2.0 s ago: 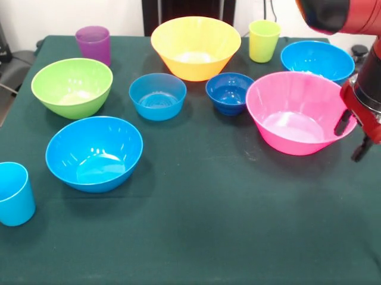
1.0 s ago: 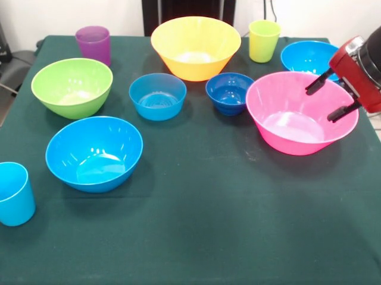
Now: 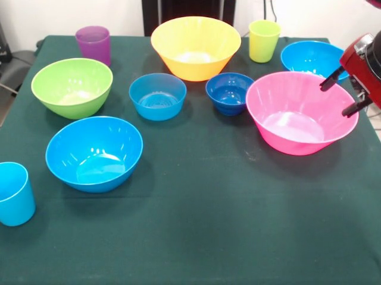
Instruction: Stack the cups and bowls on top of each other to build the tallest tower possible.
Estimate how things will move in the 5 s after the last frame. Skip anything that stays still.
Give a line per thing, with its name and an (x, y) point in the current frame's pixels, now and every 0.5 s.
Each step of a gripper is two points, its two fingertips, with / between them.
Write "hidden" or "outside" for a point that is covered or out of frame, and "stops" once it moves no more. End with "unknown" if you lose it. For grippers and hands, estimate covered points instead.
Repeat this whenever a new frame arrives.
large pink bowl: (302, 113) (302, 113) (302, 113) (302, 113) (302, 113) (302, 113) (301, 112) (301, 112) (301, 112) (305, 108) (291, 115)
gripper: (343, 113)/(327, 94) (347, 111)/(331, 92) (349, 112)/(332, 94) (355, 125)/(337, 107) (356, 136)/(339, 119) (352, 136)/(335, 119) (347, 137)/(331, 121) (340, 144)/(324, 127) (333, 151)/(317, 134) (323, 164)/(307, 148) (315, 161)/(308, 154)

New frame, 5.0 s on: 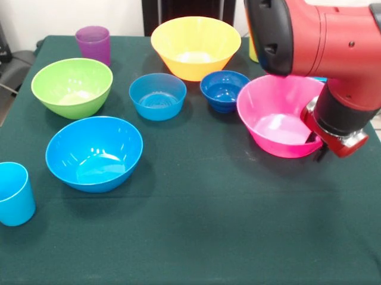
large pink bowl: (291, 115) (289, 115) (290, 115) (292, 116) (297, 120) (316, 118) (336, 119) (346, 130) (360, 140) (376, 141) (380, 137)
gripper: (315, 160)/(309, 154) (310, 156)/(308, 154) (313, 156)/(311, 155) (317, 153)/(315, 151) (336, 144)/(336, 144) (362, 139)/(362, 139) outside outside outside outside outside

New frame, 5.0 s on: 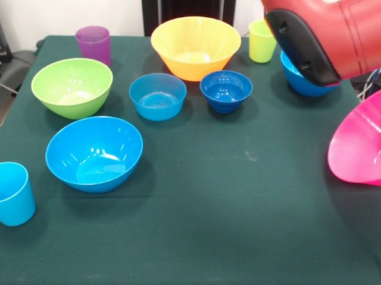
large pink bowl: (380, 137) (380, 137) (380, 145) hidden hidden hidden hidden hidden hidden hidden hidden

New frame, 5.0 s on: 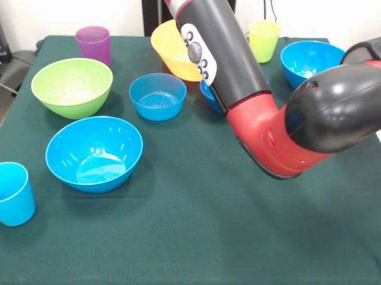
large pink bowl: hidden (380, 116) (380, 113) (376, 113) (367, 112) (357, 111) (346, 110) (342, 111) (340, 110) (341, 109) (345, 108)
gripper: outside outside outside outside outside (378, 72)/(378, 72) (363, 71)/(363, 71) (357, 71)/(357, 71) (357, 72)/(357, 72) (369, 68)/(351, 83) (370, 67)/(352, 83)

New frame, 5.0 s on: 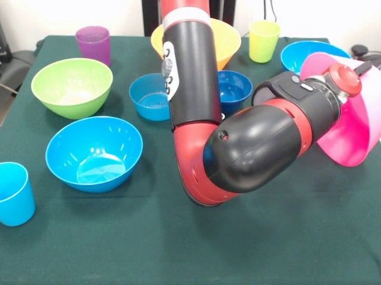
large pink bowl: (345, 108) (343, 109) (342, 110) (340, 112) (337, 115) (332, 120) (326, 127) (318, 132) (313, 136) (304, 140) (296, 153)
gripper: (370, 67)/(352, 83) (364, 69)/(347, 84) (359, 73)/(340, 88) (352, 79)/(331, 95) (340, 87)/(320, 105) (334, 97)/(313, 115) (330, 121)/(307, 138) (327, 130)/(304, 146) (323, 133)/(299, 149) (309, 145)/(287, 161) (298, 153)/(278, 170)

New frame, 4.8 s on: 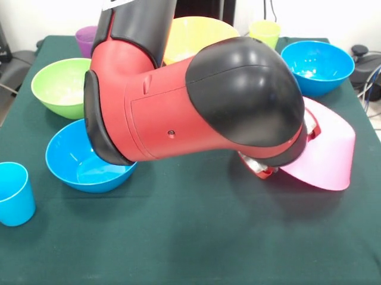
large pink bowl: (299, 143) (292, 168) stops
gripper: (303, 148)/(282, 165) (293, 172)/(273, 187) (281, 204)/(260, 218) (278, 206)/(258, 221) (278, 200)/(257, 217) (305, 136)/(281, 154) (376, 30)/(340, 42) outside outside outside outside

